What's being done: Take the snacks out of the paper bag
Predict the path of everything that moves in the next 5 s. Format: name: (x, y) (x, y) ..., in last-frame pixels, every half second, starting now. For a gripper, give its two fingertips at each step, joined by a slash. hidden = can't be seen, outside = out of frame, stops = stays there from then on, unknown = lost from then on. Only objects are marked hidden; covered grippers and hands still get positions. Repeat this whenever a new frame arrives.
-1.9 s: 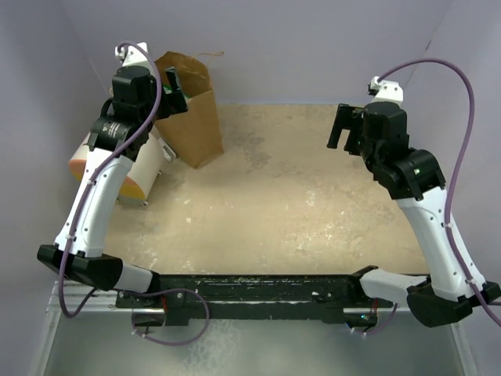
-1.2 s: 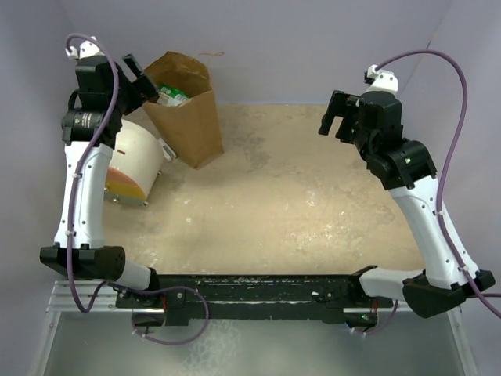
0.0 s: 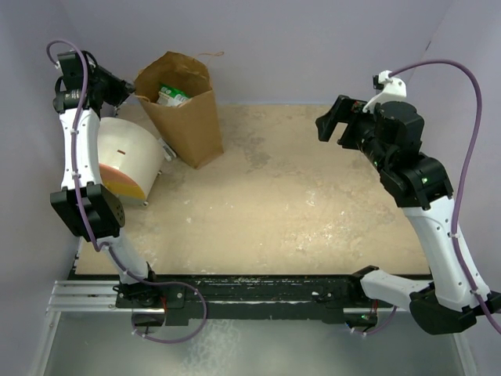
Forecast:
brown paper bag: (183, 110) (186, 108) (193, 116) (210, 134) (211, 149) (211, 158) (212, 158) (214, 159) (230, 169) (245, 177) (248, 179)
small light-blue snack packet: hidden hidden hidden hidden hidden hidden hidden hidden (210, 186) (218, 184) (221, 183)
green Chuba chips bag: (174, 98) (178, 99) (196, 110) (203, 136) (202, 152) (202, 163) (202, 163) (204, 162) (223, 168) (241, 172) (245, 172)
robot's left gripper: (134, 87)/(134, 87) (150, 82)/(150, 82) (192, 100)/(192, 100) (198, 133)/(198, 133) (189, 163)/(189, 163) (185, 178)/(185, 178) (187, 178)/(187, 178) (184, 169)/(185, 169) (185, 167)/(185, 167) (188, 161)/(195, 156) (177, 179)/(196, 167)
robot's right gripper: (319, 119)/(351, 123) (318, 121)/(350, 125) (316, 132)/(346, 135) (315, 144)/(344, 146) (296, 149)/(322, 148) (251, 118)/(270, 124) (224, 90)/(237, 99) (229, 94)/(229, 94) (267, 120)/(267, 120) (295, 144)/(298, 145) (297, 159)/(322, 162)

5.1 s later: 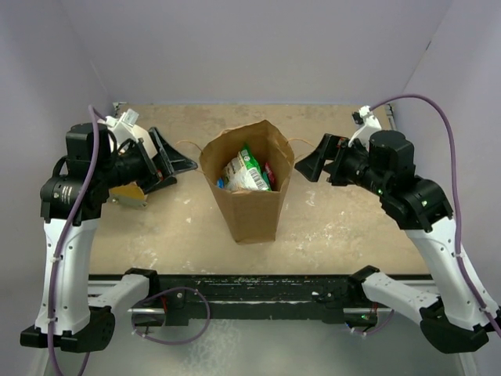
brown paper bag: (248, 179) (248, 179) (248, 179) (248, 179) (246, 178) (234, 170) (219, 142) (224, 150) (242, 180) (241, 183) (233, 186)
small light-blue snack packet: (221, 183) (221, 183) (221, 183) (220, 183) (219, 181) (207, 167) hidden (194, 133) hidden (250, 212) (232, 214)
green Chuba chips bag: (245, 172) (245, 172) (245, 172) (245, 172) (243, 171) (232, 162) (219, 135) (227, 145) (260, 180) (258, 182) (245, 185)
robot's left gripper: (178, 178)/(196, 164) (174, 178)/(190, 162) (184, 157)/(193, 149) (192, 153)/(195, 150) (194, 144)/(194, 144) (191, 109)/(191, 109) (186, 70)/(186, 70) (218, 97)/(218, 97) (248, 134)/(248, 134) (245, 141)/(245, 141) (242, 134)/(242, 134)
robot's right gripper: (297, 164)/(323, 165) (294, 146)/(321, 148) (293, 140)/(322, 143) (308, 139)/(337, 146) (295, 148)/(297, 148) (291, 144)/(291, 144) (267, 141)/(267, 141) (279, 172)/(279, 172) (293, 205)/(295, 205) (297, 208)/(311, 207) (294, 198)/(311, 190)

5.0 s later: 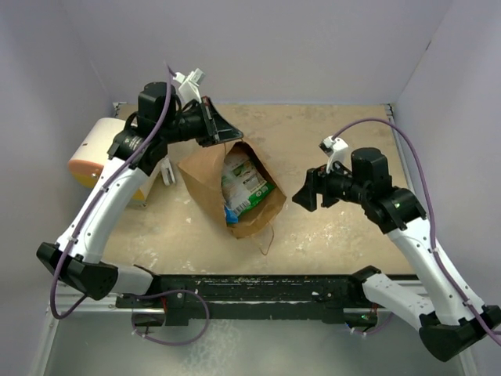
small light-blue snack packet: (230, 215) (228, 211) (228, 211) (228, 211) (228, 213) (227, 208) (226, 202) (236, 189) (260, 152) hidden hidden
robot's left gripper: (242, 133)/(242, 133) (241, 120)/(241, 120) (241, 117)/(241, 117) (240, 116)/(240, 116) (241, 116)/(241, 116) (239, 116)/(239, 116) (235, 114)/(235, 114) (233, 113)/(233, 113) (233, 116)/(233, 116) stops
robot's right gripper: (293, 198)/(309, 189) (262, 206)/(268, 184) (242, 212)/(241, 189) (235, 214)/(234, 196) (227, 221)/(225, 202) (222, 208)/(222, 203) (227, 203)/(227, 203) (245, 197)/(245, 197) (274, 157)/(274, 156) (330, 135)/(330, 135) (355, 142)/(355, 142)

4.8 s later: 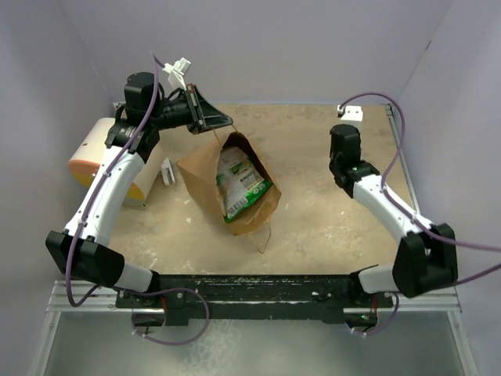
robot's right gripper: (344, 142)/(344, 142) (366, 141)/(366, 141) (358, 147)/(359, 147) (354, 161)/(358, 161) (332, 156)/(349, 157) (277, 194)/(289, 178) (260, 210)/(255, 184) (248, 214)/(235, 193) (244, 204)/(233, 186) (238, 195)/(234, 186) (236, 190)/(236, 189)

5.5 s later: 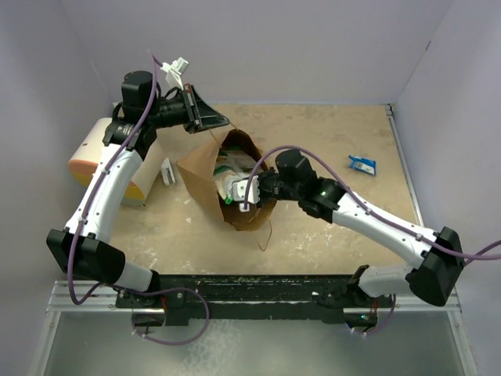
green Chuba chips bag: (236, 176) (255, 182) (303, 179) (329, 158) (315, 123) (318, 164) (324, 179) (328, 184) (330, 188) stops
robot's right gripper: (243, 182)/(243, 181) (259, 181)/(260, 180) (308, 184)/(309, 183) (343, 154)/(344, 154) (319, 122)/(319, 122) (331, 164)/(331, 165) (342, 188)/(347, 195) (355, 197)/(370, 217) (316, 159)/(338, 161) (243, 207)/(248, 179) (226, 196)/(225, 182)

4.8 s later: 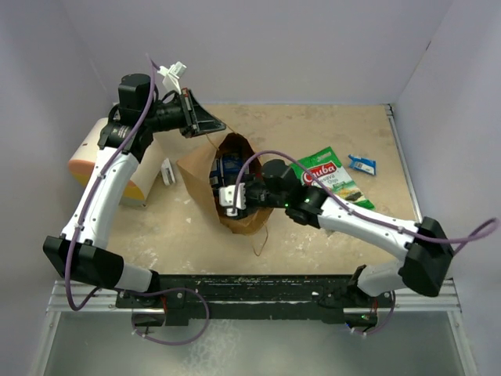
dark blue snack bag: (230, 174) (231, 174) (231, 174) (231, 174) (231, 174) (231, 175) (231, 176) (234, 185) (244, 187) (270, 171) (301, 142)
robot's right gripper: (228, 202)/(227, 183) (224, 192)/(224, 180) (226, 187)/(227, 174) (227, 191)/(227, 172) (227, 183)/(229, 167) (227, 175)/(230, 158) (227, 158)/(227, 157) (234, 167)/(234, 167) (258, 180)/(258, 180) (309, 112)/(309, 112) (336, 113)/(336, 113)

